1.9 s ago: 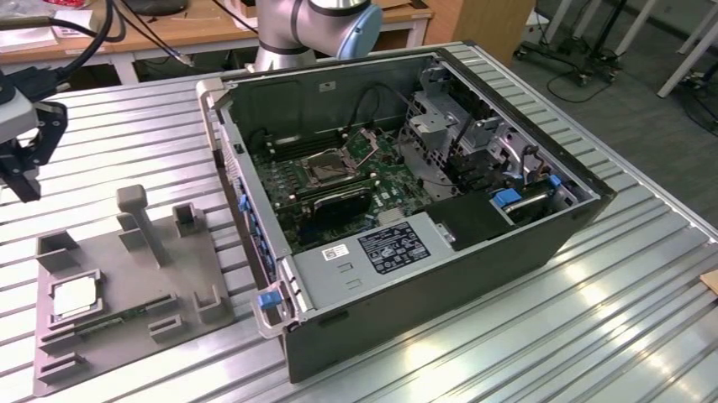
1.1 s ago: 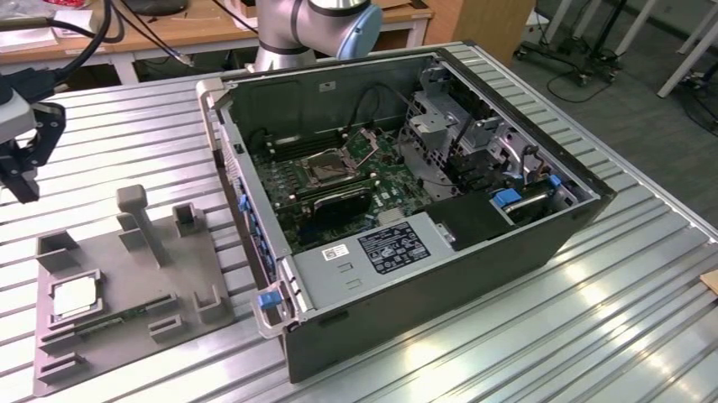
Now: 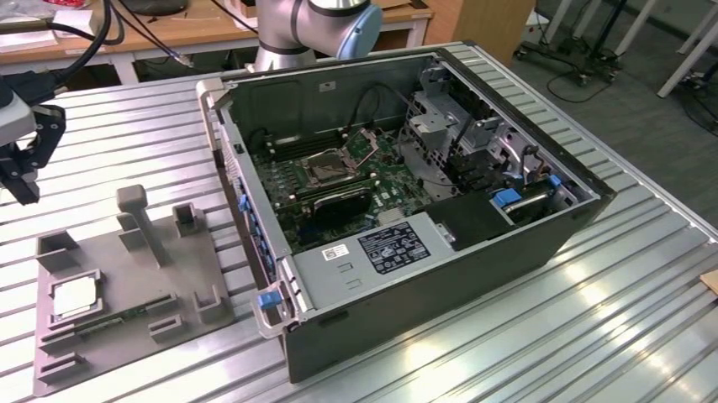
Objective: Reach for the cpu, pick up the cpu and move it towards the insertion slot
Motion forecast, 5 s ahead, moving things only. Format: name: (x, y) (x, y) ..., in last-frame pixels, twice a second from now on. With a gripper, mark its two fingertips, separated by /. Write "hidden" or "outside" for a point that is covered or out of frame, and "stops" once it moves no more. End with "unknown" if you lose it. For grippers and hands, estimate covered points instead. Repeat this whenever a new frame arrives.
black two-finger gripper: (27, 203)/(34, 201) (27, 203)/(34, 201) (27, 204)/(34, 202) (28, 204)/(34, 202) (28, 205)/(35, 203) (28, 207)/(35, 205) (28, 208)/(35, 206) (28, 211)/(35, 208) (28, 215)/(35, 213) stops

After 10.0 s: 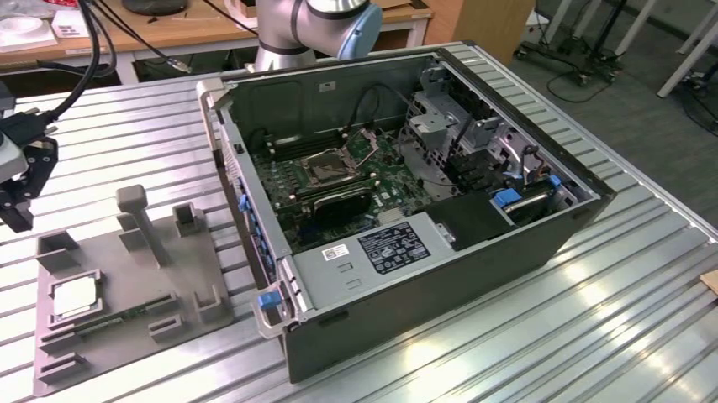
black two-finger gripper: (20, 231)/(27, 228) (22, 236)/(29, 233) (24, 240)/(31, 237) (26, 243)/(32, 240) (27, 246)/(34, 243) stops

